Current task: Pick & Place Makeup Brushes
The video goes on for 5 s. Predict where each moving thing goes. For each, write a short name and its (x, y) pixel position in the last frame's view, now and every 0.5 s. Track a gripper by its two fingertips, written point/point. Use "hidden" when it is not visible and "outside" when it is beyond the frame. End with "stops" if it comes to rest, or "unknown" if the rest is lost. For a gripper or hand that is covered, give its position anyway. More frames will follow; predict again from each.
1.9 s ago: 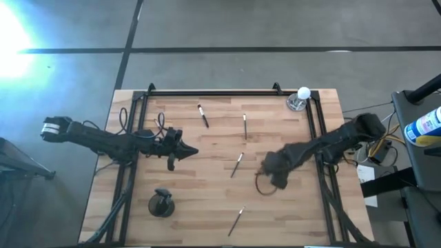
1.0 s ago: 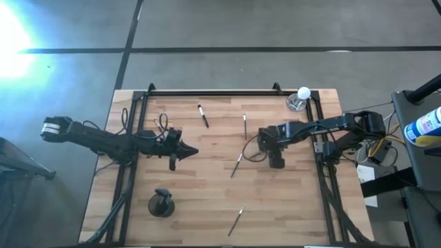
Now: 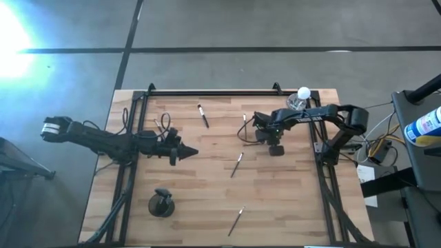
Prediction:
thin dark makeup brush: (256, 144) (243, 145) (230, 149) (219, 155) (208, 161) (203, 162) (196, 156) (166, 174) hidden hidden hidden
robot's left gripper: (198, 152)/(198, 152) (197, 158)/(198, 158) (199, 159)/(200, 158) (211, 158)/(212, 158) (214, 151)/(216, 151) (215, 151)/(216, 151) (207, 145)/(207, 146) (175, 169)/(175, 170) (164, 190)/(164, 190) (170, 196)/(170, 197) (172, 202)/(172, 203)
robot's right gripper: (268, 144)/(268, 144) (260, 141)/(260, 141) (235, 142)/(235, 142) (219, 143)/(219, 143) (217, 144)/(217, 144) (216, 146)/(216, 146) (221, 138)/(220, 135) stops

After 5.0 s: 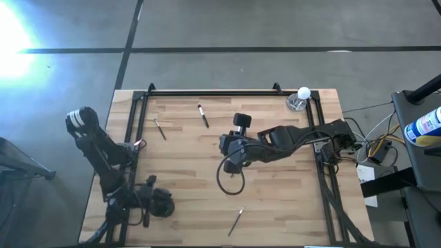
slim black brush with silver tip: (245, 127) (245, 127) (245, 127) (245, 127) (245, 127) (246, 125) (244, 122) (229, 122) (216, 122) (212, 124) (208, 128)
robot's left gripper: (172, 202)/(172, 203) (168, 197)/(167, 203) (185, 172)/(185, 172) (204, 136)/(204, 136) (197, 134)/(197, 134) (193, 130)/(193, 130) (193, 130)/(193, 130) (195, 128)/(195, 129) (196, 115)/(196, 118) (206, 114)/(206, 117) (211, 114)/(211, 116)
robot's right gripper: (221, 138)/(221, 138) (225, 138)/(225, 138) (234, 137)/(234, 137) (251, 128)/(251, 128) (249, 117)/(250, 117) (243, 116)/(247, 116) (244, 115)/(244, 115) (232, 104)/(232, 104) (210, 105)/(210, 105) (207, 107)/(207, 107) (206, 107)/(206, 107)

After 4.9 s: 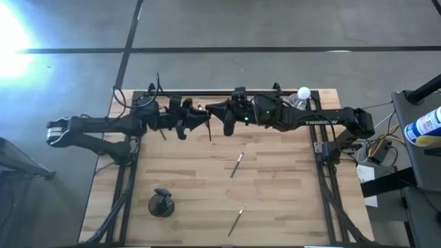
slim black brush with silver tip: (209, 126) (204, 135) (199, 144) (182, 176) (161, 195) (162, 199) stops
robot's left gripper: (211, 114)/(211, 116) (209, 117)/(209, 117) (204, 137)/(204, 137) (187, 170)/(187, 171) (164, 189)/(164, 190) (168, 193)/(168, 194) (166, 195)/(166, 200) (180, 151)/(181, 151) (164, 118)/(164, 118) (155, 120)/(159, 119) (155, 121)/(160, 120)
robot's right gripper: (207, 107)/(207, 107) (209, 109)/(210, 108) (228, 108)/(228, 108) (233, 122)/(233, 122) (232, 119)/(232, 119) (232, 117)/(232, 117) (233, 118)/(233, 118) (237, 127)/(238, 127) (239, 132)/(239, 131) stops

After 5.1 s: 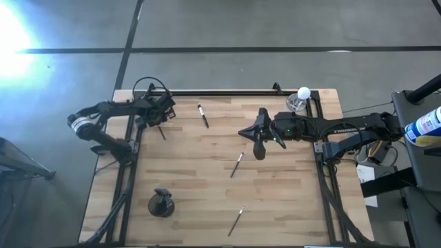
slim black brush with silver tip: (161, 130) (162, 128) (162, 127) (163, 135) (162, 160) (162, 184) (162, 192) (161, 200) stops
robot's left gripper: (156, 121)/(160, 120) (159, 119)/(159, 119) (159, 113)/(159, 113) (165, 118)/(165, 118) (165, 150)/(165, 150) (170, 182)/(170, 182) (173, 196)/(173, 196) (170, 197)/(171, 202) (176, 175)/(176, 176) (189, 167)/(189, 167) (186, 163)/(186, 163)
robot's right gripper: (238, 133)/(238, 133) (238, 133)/(238, 133) (238, 133)/(238, 133) (237, 131)/(237, 131) (236, 128)/(237, 128) (237, 125)/(237, 125) (237, 126)/(237, 126) (236, 128)/(236, 128) (243, 143)/(243, 143) (240, 157)/(243, 157) (239, 154)/(244, 155)

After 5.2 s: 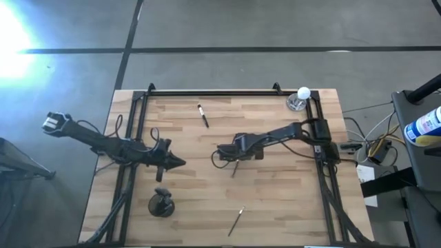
slim black brush with silver tip: (237, 165) (229, 158) (201, 138) (195, 141) (185, 154) (175, 167) (166, 183) (161, 197) (162, 201) stops
robot's left gripper: (186, 163)/(186, 163) (184, 159)/(184, 160) (185, 144)/(184, 147) (193, 136)/(192, 140) (197, 136)/(196, 138) (187, 148)/(187, 149) (165, 182)/(165, 183) (165, 193)/(165, 194) (164, 196)/(165, 200) (163, 173)/(164, 175) (186, 129)/(186, 129)
robot's right gripper: (238, 154)/(241, 154) (227, 146)/(228, 146) (200, 125)/(200, 125) (193, 126)/(193, 125) (192, 130)/(192, 130) (201, 128)/(203, 125) (205, 127)/(205, 127) (205, 127)/(205, 127) (206, 128)/(206, 128) (217, 133)/(217, 133) (232, 138)/(232, 138)

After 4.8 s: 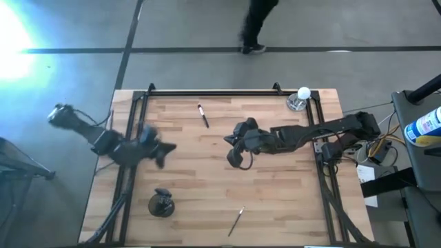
thick black and silver brush: (203, 116) (203, 116) (203, 116) (203, 116) (202, 115) (196, 114) (187, 118) (166, 160) (164, 184) (163, 198) (163, 201)
robot's left gripper: (176, 146)/(176, 146) (195, 110)/(195, 110) (201, 107)/(203, 107) (197, 106)/(203, 105) (196, 107)/(200, 107) (197, 101)/(197, 101) (191, 99)/(191, 99) (171, 148)/(171, 148) (165, 178)/(165, 178) (169, 196)/(169, 196) (169, 203)/(169, 206)
robot's right gripper: (224, 138)/(224, 138) (245, 133)/(245, 133) (256, 129)/(256, 129) (256, 132)/(256, 132) (256, 132)/(256, 132) (256, 132)/(256, 132) (257, 131)/(257, 131) (255, 125)/(255, 125) (256, 120)/(256, 120) stops

